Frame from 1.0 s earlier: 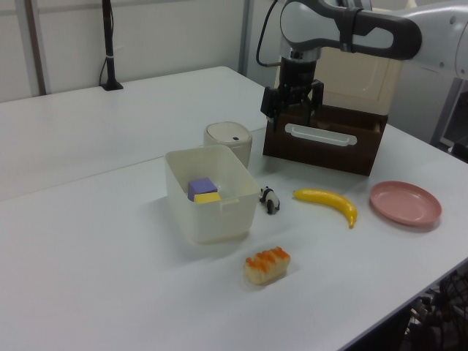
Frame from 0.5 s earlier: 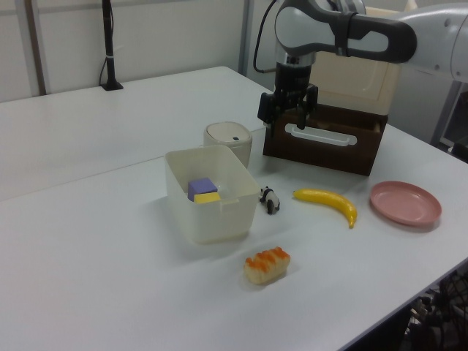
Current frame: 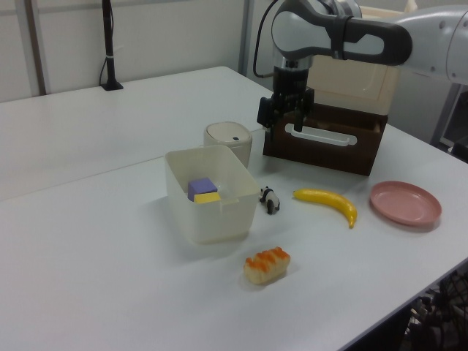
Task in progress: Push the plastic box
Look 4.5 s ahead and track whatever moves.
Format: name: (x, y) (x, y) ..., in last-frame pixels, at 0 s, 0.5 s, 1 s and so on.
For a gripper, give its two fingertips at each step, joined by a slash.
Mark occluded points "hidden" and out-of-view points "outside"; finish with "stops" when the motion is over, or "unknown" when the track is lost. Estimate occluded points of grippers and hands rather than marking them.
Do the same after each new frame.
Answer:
translucent plastic box: (211, 194) (211, 194) (211, 194) (211, 194) (203, 194) (182, 196) (172, 197) stops
purple block: (202, 192) (202, 192) (202, 192) (202, 192) (197, 193) (183, 195) (178, 196) stops
yellow block: (208, 205) (208, 205) (208, 205) (208, 205) (198, 206) (179, 208) (171, 209) stops
gripper: (297, 131)/(270, 140) (284, 138)/(269, 150) (271, 142)/(271, 159) (262, 157)/(266, 176) (244, 176)/(251, 195) (230, 195)/(232, 215) (226, 190)/(225, 211) (265, 147)/(251, 164) (291, 133)/(263, 142) unknown

